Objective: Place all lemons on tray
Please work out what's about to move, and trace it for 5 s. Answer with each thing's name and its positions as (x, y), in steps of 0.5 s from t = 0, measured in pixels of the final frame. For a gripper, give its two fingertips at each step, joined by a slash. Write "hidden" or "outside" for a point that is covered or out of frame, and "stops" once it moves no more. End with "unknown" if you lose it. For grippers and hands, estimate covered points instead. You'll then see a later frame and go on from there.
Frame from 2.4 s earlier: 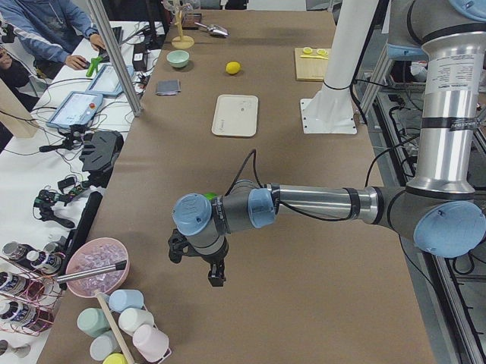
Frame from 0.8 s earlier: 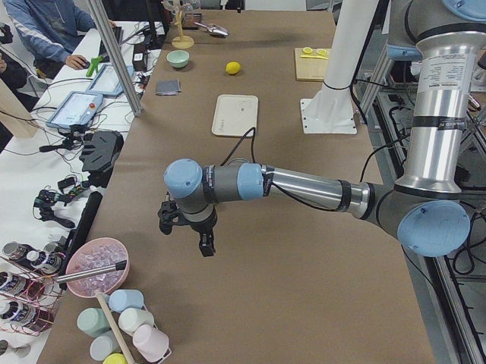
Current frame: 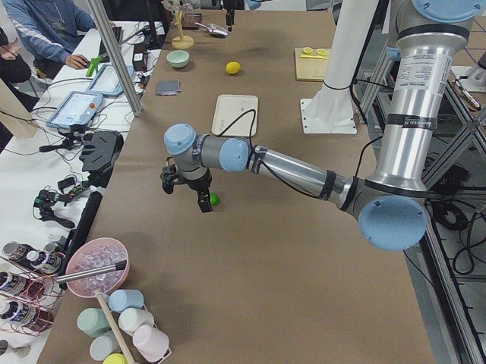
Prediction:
yellow lemon: (233, 68) (233, 68) (233, 68) (233, 68) (233, 68) (233, 68) (232, 69) (229, 70) (226, 74) (226, 84) (226, 94)
green lime: (211, 199) (211, 199) (211, 199) (211, 199) (211, 199) (211, 199) (211, 199) (210, 197) (209, 194) (207, 187) (205, 179)
robot's left gripper: (210, 211)/(208, 189) (212, 199)/(210, 180) (210, 201)/(209, 183) (208, 204)/(208, 187) (207, 205)/(208, 188) (209, 207)/(209, 191) (211, 205)/(211, 194) (212, 204)/(213, 194) (208, 202)/(208, 192) (204, 197)/(204, 186) (204, 187)/(204, 176)
robot's right gripper: (229, 32)/(231, 26) (226, 48)/(228, 41) (227, 60)/(227, 52) (230, 67)/(229, 58) (232, 70)/(231, 62) (232, 73)/(232, 65) (232, 73)/(232, 67) (228, 72)/(227, 66) (227, 78)/(224, 73) (226, 93)/(222, 88) (228, 100)/(224, 96)

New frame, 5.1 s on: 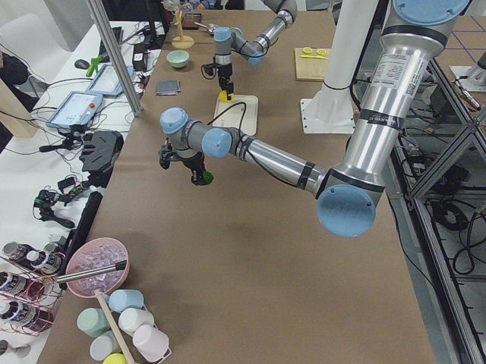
green lime: (204, 177) (199, 165) (205, 149) (213, 134) (225, 123) (230, 119) (229, 123) (229, 126) hidden hidden hidden
robot's left gripper: (203, 185)/(204, 174) (198, 173)/(199, 163) (200, 157)/(200, 148) (215, 138)/(214, 131) (229, 126)/(228, 119) (232, 123)/(230, 117) (230, 127)/(229, 121) (226, 129)/(224, 117) (200, 158)/(200, 143) (186, 206)/(190, 187) (198, 251)/(202, 227)
robot's right gripper: (228, 100)/(224, 97) (227, 97)/(221, 93) (219, 83)/(213, 80) (216, 59)/(211, 58) (226, 41)/(221, 41) (236, 35)/(233, 32) (238, 24)/(239, 18) (240, 13)/(242, 7) (241, 9)/(243, 3) (239, 4)/outside (238, 4)/outside

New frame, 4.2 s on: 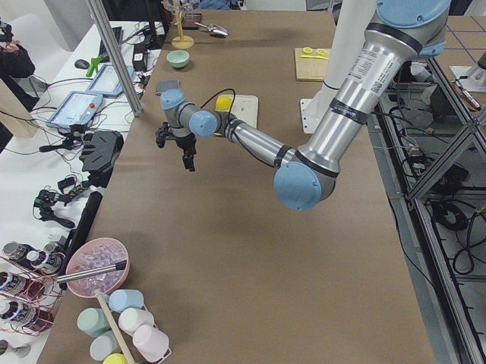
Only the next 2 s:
robot's left gripper: (193, 171)/(195, 156) (186, 220)/(191, 200) (206, 263)/(209, 238) (234, 290)/(232, 260) (249, 296)/(245, 265)

